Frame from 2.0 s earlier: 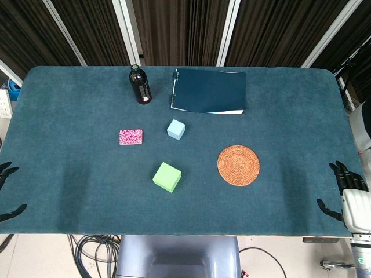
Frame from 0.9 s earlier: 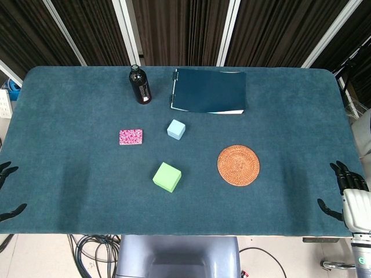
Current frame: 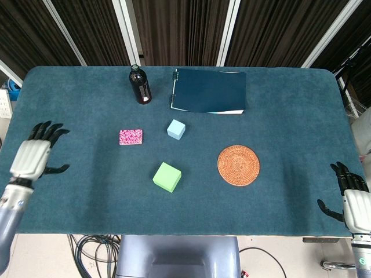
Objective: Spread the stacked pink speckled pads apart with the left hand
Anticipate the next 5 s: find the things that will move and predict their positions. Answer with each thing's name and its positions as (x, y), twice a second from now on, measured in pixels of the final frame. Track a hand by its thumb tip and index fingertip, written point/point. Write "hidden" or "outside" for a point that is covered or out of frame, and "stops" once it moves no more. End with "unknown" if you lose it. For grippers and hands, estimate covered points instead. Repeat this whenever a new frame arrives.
left hand: (68, 166)/(69, 131) (100, 145)/(104, 116) (120, 146)/(123, 120) (129, 148)/(130, 127) stops

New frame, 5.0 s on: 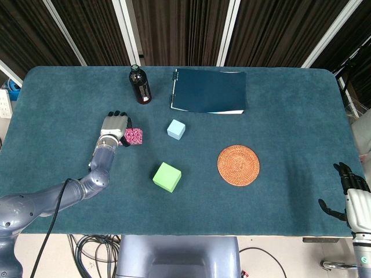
pink speckled pad: (130, 136) (128, 136) (121, 142) (118, 148) (120, 152) (121, 155) (123, 155) (123, 159) stops
pink speckled pad: (130, 136) (128, 137) (121, 143) (118, 149) (120, 153) (121, 155) (123, 155) (123, 159) stops
left hand: (129, 145)/(130, 127) (128, 145)/(129, 127) (122, 152)/(123, 134) (119, 158)/(120, 139) (121, 162)/(122, 144) (121, 164)/(123, 146) (123, 164)/(125, 146) (123, 168)/(125, 150) stops

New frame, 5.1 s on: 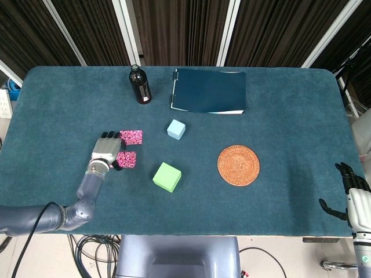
pink speckled pad: (123, 159) (123, 159) (123, 159) (123, 159) (123, 159) (123, 158) (111, 151) (103, 146) stops
left hand: (122, 169)/(124, 149) (122, 169)/(124, 150) (121, 169)/(123, 151) (121, 168)/(122, 151) (121, 168)/(123, 150) (121, 168)/(123, 150) (108, 161)/(111, 142) (101, 155)/(104, 138) (102, 153)/(104, 136) (102, 153)/(106, 132) (91, 160)/(94, 130)

